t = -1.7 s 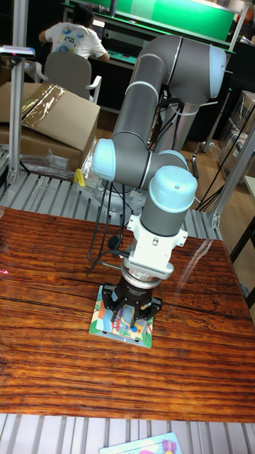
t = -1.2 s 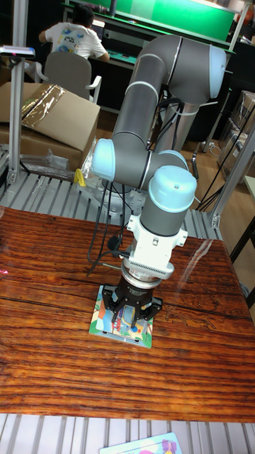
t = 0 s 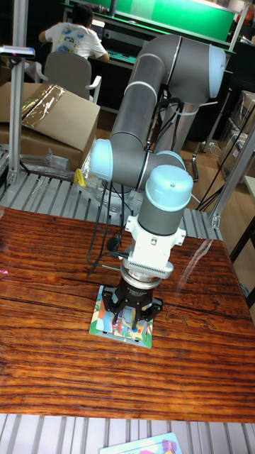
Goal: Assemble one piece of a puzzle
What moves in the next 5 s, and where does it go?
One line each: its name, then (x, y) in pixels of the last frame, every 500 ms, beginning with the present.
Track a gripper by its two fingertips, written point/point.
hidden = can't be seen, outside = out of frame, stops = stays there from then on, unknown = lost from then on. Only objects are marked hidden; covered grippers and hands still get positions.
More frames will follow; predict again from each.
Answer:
black two-finger gripper: (114, 323)/(133, 329) (114, 324)/(133, 329) (114, 324)/(133, 329) (113, 324)/(133, 329) (113, 324)/(133, 329) (112, 323)/(133, 329) (112, 323)/(133, 329) (111, 322)/(134, 328) (112, 323)/(132, 328) (113, 325)/(127, 328) (115, 326)/(121, 328)

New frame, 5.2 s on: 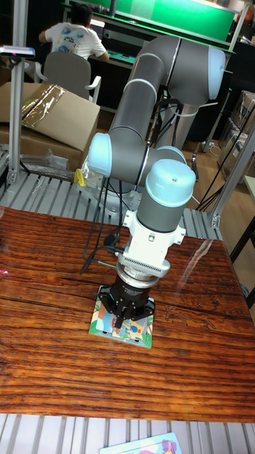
black two-finger gripper: (116, 327)/(119, 328) (113, 332)/(116, 333) (111, 337)/(114, 338) (110, 338)/(113, 339) (110, 338)/(113, 339) (110, 337)/(113, 338) (110, 336)/(113, 337) (109, 335)/(113, 336) (112, 332)/(115, 333) (115, 330)/(118, 331) (117, 328)/(120, 329)

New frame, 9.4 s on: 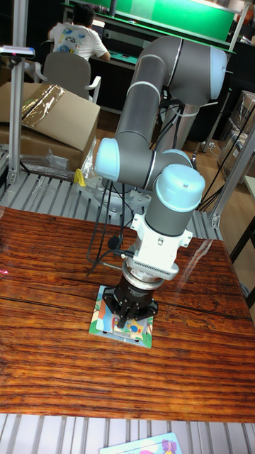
black two-finger gripper: (119, 327)/(122, 328) (118, 327)/(122, 328) (118, 327)/(121, 328) (118, 327)/(121, 328) (117, 326)/(120, 328) (116, 326)/(120, 327) (115, 324)/(118, 325) (115, 323)/(118, 324) (118, 322)/(121, 323) (119, 320)/(123, 321) (120, 318)/(123, 319)

